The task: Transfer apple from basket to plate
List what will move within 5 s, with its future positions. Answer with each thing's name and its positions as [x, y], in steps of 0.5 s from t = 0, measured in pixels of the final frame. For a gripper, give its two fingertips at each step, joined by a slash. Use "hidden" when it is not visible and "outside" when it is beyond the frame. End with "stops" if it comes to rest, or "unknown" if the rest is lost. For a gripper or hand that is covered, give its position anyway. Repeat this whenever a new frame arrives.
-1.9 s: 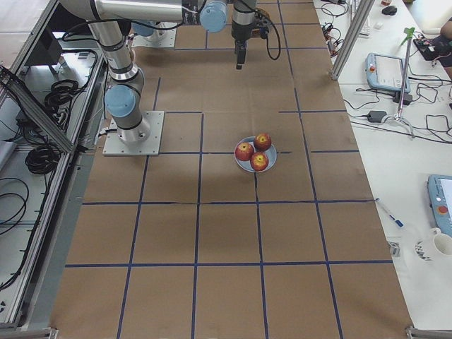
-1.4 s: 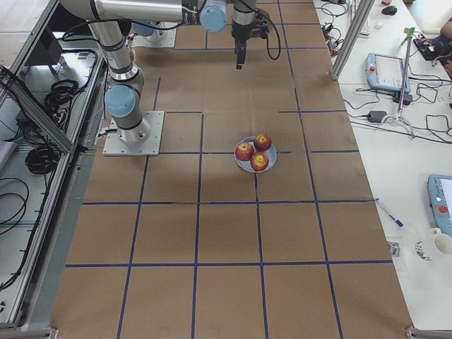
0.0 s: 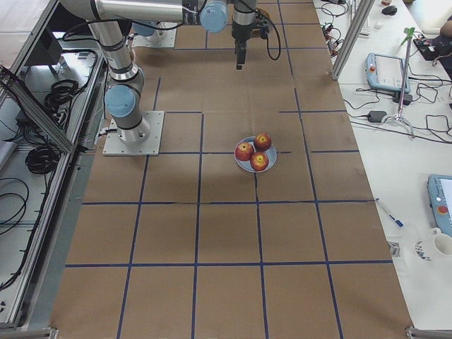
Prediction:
red-yellow apple: hidden hidden hidden hidden hidden hidden hidden hidden hidden [249, 57] [250, 68]
robot's left gripper: outside outside outside/[255, 2] [256, 5]/[257, 14] [251, 14]/[251, 23] [249, 18]/[249, 26] [250, 20]/[250, 25] [255, 9]/[255, 14] [255, 26]/[255, 33] [248, 56]/[248, 62] [249, 68]/[248, 75]

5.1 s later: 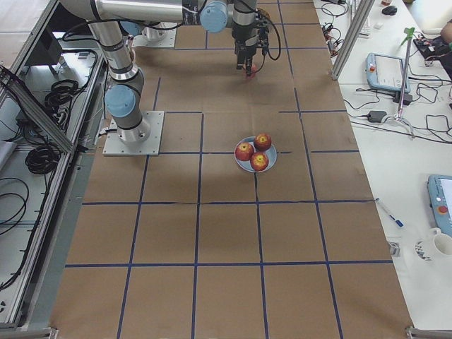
robot's left gripper: [249, 69]/[248, 75] [248, 71]/[248, 77] [252, 64]/[252, 74] [261, 29]/[263, 39] outside/[263, 1] outside outside stops
robot's right gripper: [237, 55]/[239, 69] [237, 55]/[239, 69] [237, 55]/[239, 69] [237, 55]/[239, 69] [238, 53]/[238, 68] [242, 46]/[242, 59] [249, 41]/[248, 53] [253, 51]/[252, 62] [253, 63]/[252, 74] [251, 69]/[250, 79] [251, 73]/[250, 79]

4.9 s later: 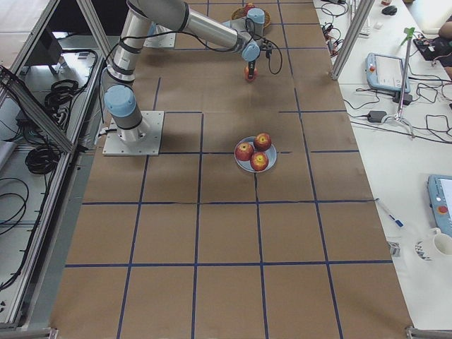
red-yellow apple: [250, 73] [256, 72] [262, 72] [261, 98] [259, 130] [259, 137] [259, 140] stops
robot's right gripper: [250, 73]/[250, 79] [255, 67]/[254, 73] [263, 72]/[262, 80] [266, 99]/[267, 107] [259, 128]/[260, 137] [257, 138]/[258, 147] [258, 140]/[259, 150] [257, 140]/[259, 150] [259, 130]/[262, 147] [261, 93]/[263, 109] [248, 56]/[249, 70]

